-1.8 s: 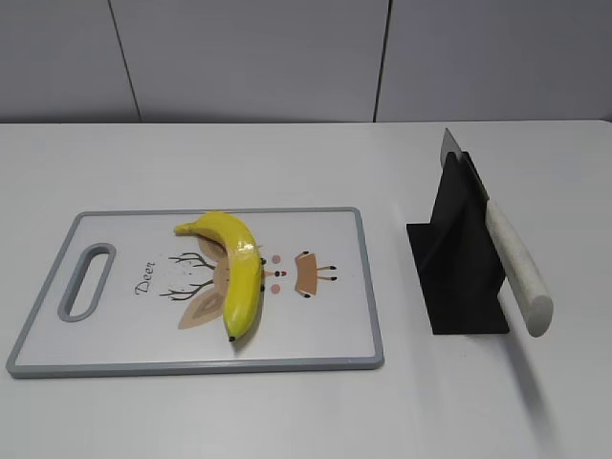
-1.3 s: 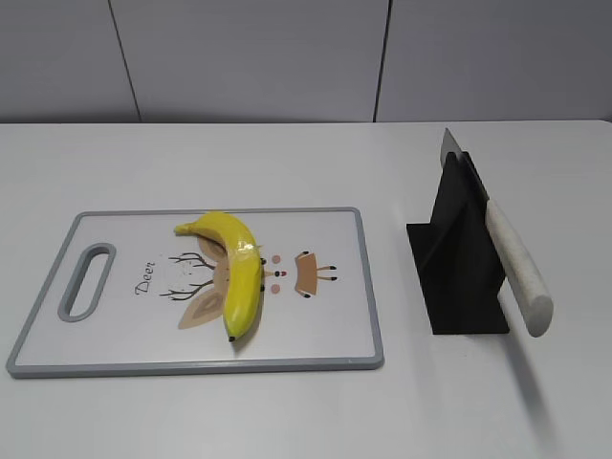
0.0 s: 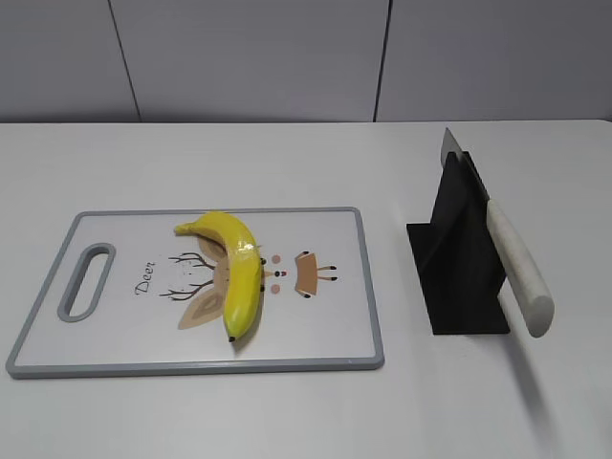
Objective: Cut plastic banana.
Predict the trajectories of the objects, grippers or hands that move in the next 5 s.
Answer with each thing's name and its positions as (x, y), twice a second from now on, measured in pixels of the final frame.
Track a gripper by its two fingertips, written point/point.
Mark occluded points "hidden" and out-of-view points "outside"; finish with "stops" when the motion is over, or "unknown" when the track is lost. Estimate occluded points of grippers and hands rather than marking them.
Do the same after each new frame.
white-handled knife: (499, 239) (499, 239) (499, 239) (499, 237) (500, 231) (516, 196) (504, 126) (472, 55) (356, 124) (302, 146) (247, 169)
robot's left gripper: outside outside outside outside outside outside outside outside outside outside/(2, 124) (125, 142)/(126, 189)
robot's right gripper: outside (505, 246)/(573, 236) (499, 306)/(564, 293) (504, 315)/(534, 308) (515, 308)/(536, 304) (536, 267)/(559, 264) (544, 182)/(566, 180) (549, 104)/(567, 95) (479, 149)/(481, 134) (393, 187)/(391, 173) (352, 191)/(351, 178)

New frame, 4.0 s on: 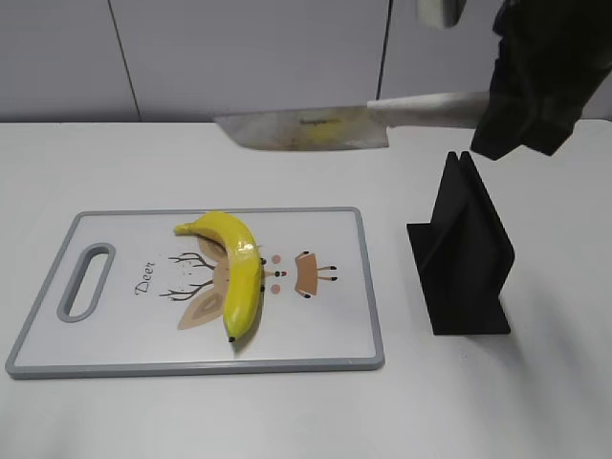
white-handled knife: (361, 122) (306, 145) (251, 167) (232, 185) (236, 201) (240, 239) (239, 231) (232, 175) (247, 161) (285, 128) (340, 81)
robot's left gripper: outside outside (120, 140)/(121, 189) (149, 169)/(151, 195) (156, 191)/(156, 195) (181, 251)/(181, 254) (174, 236)/(175, 239) (145, 180)/(145, 184) (124, 97)/(149, 154) outside outside
robot's right gripper: (486, 144)/(490, 129) (400, 185)/(398, 171) (354, 194)/(353, 180) (346, 188)/(345, 175) (343, 208)/(342, 195) (350, 263)/(349, 252) (354, 249)/(353, 237) (360, 190)/(359, 176) (363, 194)/(363, 181) (383, 139)/(389, 128) (408, 116)/(422, 110)

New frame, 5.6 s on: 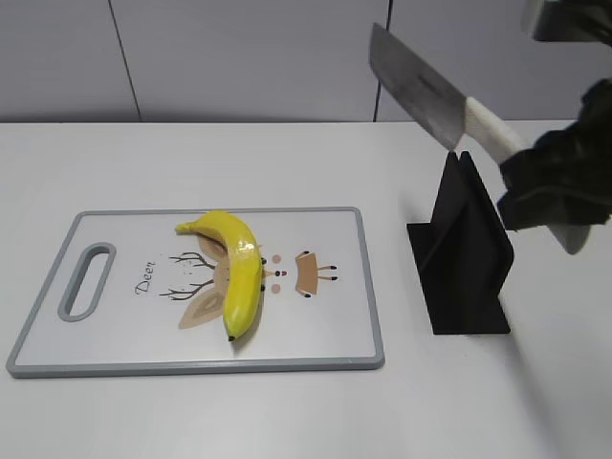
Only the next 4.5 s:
white-handled knife: (465, 127) (548, 181) (530, 205) (519, 221) (511, 230) (503, 240) (500, 244) stops
robot's right gripper: (511, 208)/(530, 205) (590, 291)/(610, 292) (562, 287)/(583, 287) (539, 297)/(559, 297) (530, 289)/(550, 291) (515, 301)/(534, 303) (467, 248)/(542, 253) (549, 220)/outside outside outside

